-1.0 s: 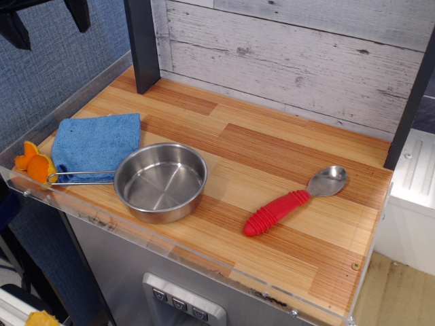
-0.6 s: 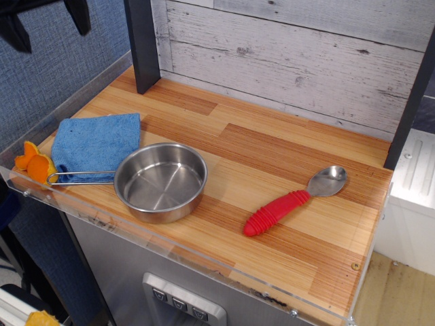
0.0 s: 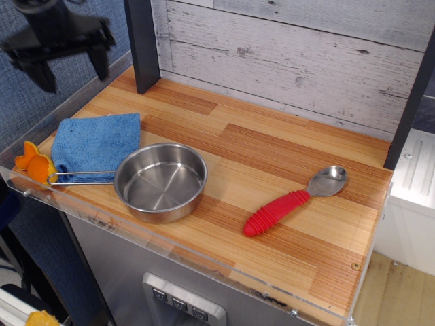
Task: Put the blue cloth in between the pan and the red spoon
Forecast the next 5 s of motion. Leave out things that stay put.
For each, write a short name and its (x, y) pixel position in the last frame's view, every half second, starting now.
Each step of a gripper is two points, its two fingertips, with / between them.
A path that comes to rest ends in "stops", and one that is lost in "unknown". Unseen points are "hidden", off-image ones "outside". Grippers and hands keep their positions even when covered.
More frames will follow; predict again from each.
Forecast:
blue cloth: (97, 147) (97, 147) (97, 147) (101, 145) (122, 135) (189, 133) (233, 139) (248, 150) (262, 162) stops
black robot gripper: (53, 92)/(103, 79) (67, 120)/(115, 110) (63, 142)/(111, 135) (72, 152)/(118, 146) (95, 140)/(139, 134) (161, 129)/(206, 126) (203, 129)/(249, 130) (218, 144)/(264, 150) (232, 160)/(279, 169) (222, 115)/(273, 119) (203, 58)/(259, 56)

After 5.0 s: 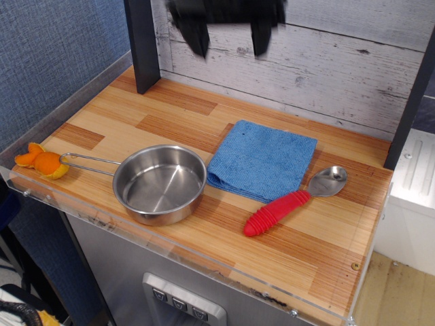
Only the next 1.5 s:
black robot gripper: (203, 58)/(259, 56) (196, 39)/(253, 37) stops

